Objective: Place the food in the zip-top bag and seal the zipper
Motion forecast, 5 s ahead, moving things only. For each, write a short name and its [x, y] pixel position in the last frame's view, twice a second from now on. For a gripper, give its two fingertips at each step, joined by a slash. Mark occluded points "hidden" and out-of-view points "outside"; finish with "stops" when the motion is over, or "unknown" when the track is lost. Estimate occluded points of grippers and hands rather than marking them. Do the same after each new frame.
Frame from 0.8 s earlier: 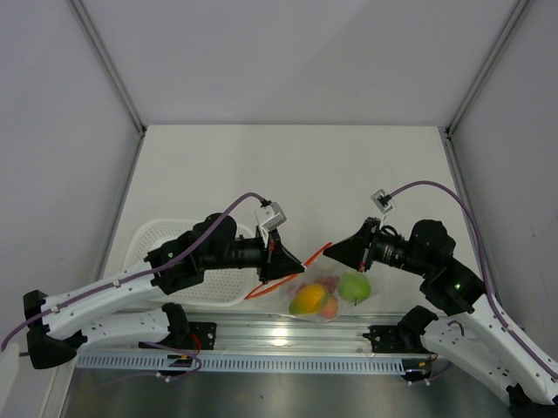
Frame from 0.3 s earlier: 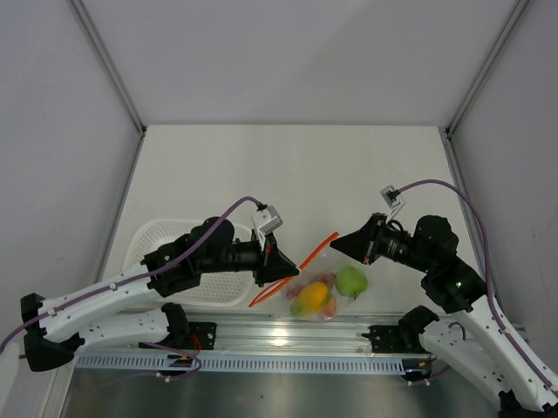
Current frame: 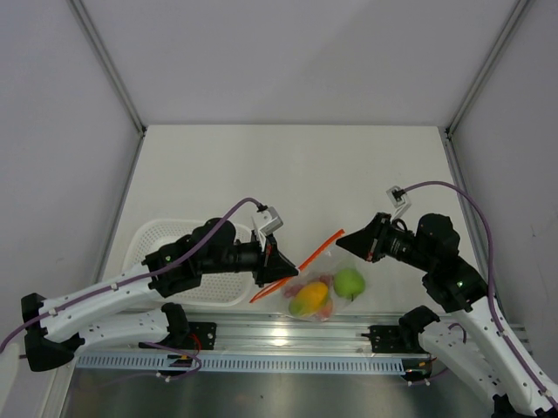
clear zip-top bag with orange zipper: [316, 280] [310, 284] [304, 287] [303, 290] [303, 294] [303, 297] [303, 300] [305, 301] [311, 297] [322, 289] [327, 284]
yellow-green mango: [309, 299] [303, 302] [298, 304] [297, 305] [296, 306] [296, 307] [296, 308] [296, 310] [299, 307] [310, 299] [312, 293]
green apple: [349, 284] [339, 285] [329, 285] [328, 286] [328, 286] [328, 287] [329, 289] [330, 292] [336, 295] [346, 292] [347, 293]
orange-red peach: [322, 307] [313, 311] [305, 314] [304, 315] [304, 315] [304, 316] [304, 317] [304, 318] [307, 318] [315, 313] [314, 309]
bunch of red grapes: [310, 286] [301, 290] [293, 294] [292, 295] [293, 296] [293, 298] [293, 300] [294, 301] [298, 298] [309, 292] [311, 289]
robot's left gripper: [297, 270]/[297, 270] [295, 273]/[295, 273] [293, 274]/[293, 275] [294, 277]/[294, 277] [295, 282]/[295, 282] [296, 284]/[296, 284] [296, 286]/[296, 287] [297, 286]/[297, 286] [298, 282]/[298, 283] [294, 278]/[294, 278] [285, 271]/[285, 271]
robot's right gripper: [337, 240]/[337, 240] [346, 240]/[346, 240] [338, 241]/[341, 241] [332, 247]/[340, 241] [328, 241]/[332, 231] [308, 270]/[309, 260] [308, 279]/[308, 271] [307, 284]/[307, 281] [310, 274]/[310, 274] [323, 260]/[323, 260] [328, 255]/[328, 255]

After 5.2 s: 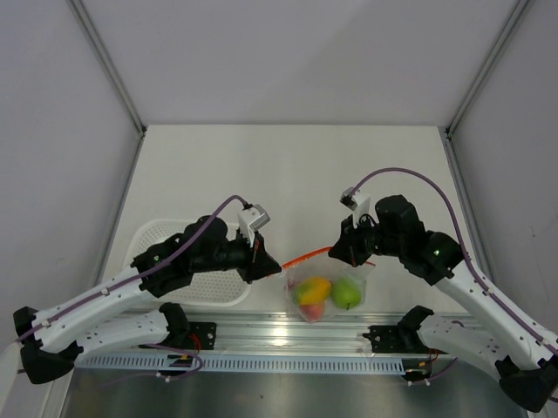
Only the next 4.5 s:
clear zip-top bag with orange zipper: [328, 282] [328, 279] [326, 277] [324, 265] [329, 235] [335, 216] stops
yellow-green mango: [312, 291] [312, 288] [312, 285] [312, 272] [323, 232] [330, 211] stops
green apple: [347, 293] [348, 294] [348, 295] [345, 292] [341, 272] [344, 250] stops
orange-red peach: [312, 308] [313, 306] [312, 305] [310, 295] [307, 262] [311, 237] stops
bunch of red grapes: [311, 287] [312, 285] [312, 284] [313, 276] [318, 245] [323, 227] stops
robot's left gripper: [280, 267]/[280, 267] [274, 261]/[274, 261] [264, 253]/[283, 270] [253, 248]/[274, 264] [251, 258]/[270, 273] [248, 264]/[265, 278] [248, 267]/[266, 280] [249, 267]/[267, 279] [247, 257]/[267, 266] [252, 249]/[268, 255]
robot's right gripper: [330, 252]/[330, 252] [333, 249]/[333, 249] [333, 247]/[333, 247] [333, 233]/[333, 233] [345, 201]/[345, 201] [353, 185]/[353, 185] [348, 188]/[356, 189] [347, 180]/[373, 184] [349, 209]/[378, 212] [349, 237]/[377, 241]

